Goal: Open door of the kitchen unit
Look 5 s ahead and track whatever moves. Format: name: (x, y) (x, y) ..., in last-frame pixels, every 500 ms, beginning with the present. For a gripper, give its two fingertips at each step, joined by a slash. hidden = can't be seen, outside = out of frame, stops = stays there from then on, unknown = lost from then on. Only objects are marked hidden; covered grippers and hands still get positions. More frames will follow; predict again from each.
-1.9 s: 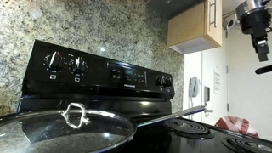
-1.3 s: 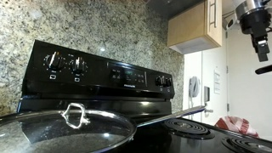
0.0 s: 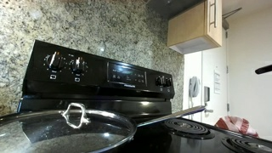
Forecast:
gripper: outside (270, 46)/(264, 42) (269, 48)/(260, 44) (269, 48)/(260, 44) (261, 38)/(248, 35) (250, 25)/(236, 20) (252, 22)/(236, 19) (252, 22)/(236, 19) (246, 12)/(232, 6) (243, 12)/(229, 6) (232, 13)/(219, 8)

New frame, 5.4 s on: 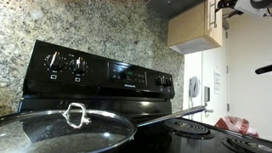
wooden cabinet door: (215, 20) (215, 20) (215, 20) (215, 20) (215, 20) (215, 20) (217, 20) (222, 19) (227, 19) (232, 19) (237, 19)
gripper: (228, 16)/(216, 11) (225, 18)/(213, 13) (221, 18)/(210, 13) (218, 19)/(211, 16) (215, 16)/(213, 15) (217, 15)/(215, 14) (221, 14)/(219, 13) (229, 12)/(227, 11) (238, 12)/(236, 11) (251, 12)/(248, 11) (260, 13)/(254, 12)

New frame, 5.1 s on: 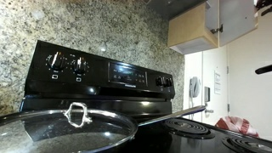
wooden cabinet door: (237, 19) (234, 19) (230, 19) (225, 19) (223, 19) (220, 19) (218, 20) (216, 20) stops
gripper: (262, 14)/(254, 12) (270, 22)/(255, 18) (266, 8)/(253, 2) outside outside outside outside (231, 3)/outside (224, 10)/(215, 5) (214, 9)/(208, 0) (224, 8)/(217, 2)

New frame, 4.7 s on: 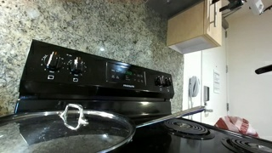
gripper: (220, 10)/(213, 2) (224, 10)/(217, 4) (223, 17)/(216, 11) (223, 17)/(215, 11) (217, 14)/(210, 8) (211, 13)/(206, 8) (212, 11)/(208, 7) (220, 8)/(217, 3) (223, 6)/(221, 2) (223, 7)/(221, 2) (219, 7)/(218, 1)

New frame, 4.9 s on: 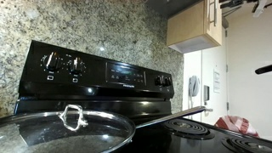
wooden cabinet door: (215, 20) (215, 20) (215, 20) (215, 20) (215, 20) (215, 20) (218, 19) (222, 19) (215, 20) stops
gripper: (220, 7)/(219, 1) (218, 9)/(218, 2) (215, 12)/(216, 5) (212, 12)/(213, 6) (212, 12)/(212, 8) (215, 10)/(215, 9) (221, 8)/(221, 7) (232, 6)/(232, 5) (258, 8)/(257, 7) (254, 3)/outside outside

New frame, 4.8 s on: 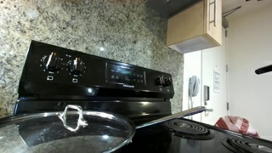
gripper: outside outside outside (231, 6)/(222, 2) (225, 12)/(217, 9) (226, 13)/(218, 9) (236, 7)/(226, 3) (243, 19)/(230, 13) (240, 25)/(226, 17) (240, 21)/(227, 13) (238, 15)/(225, 8)

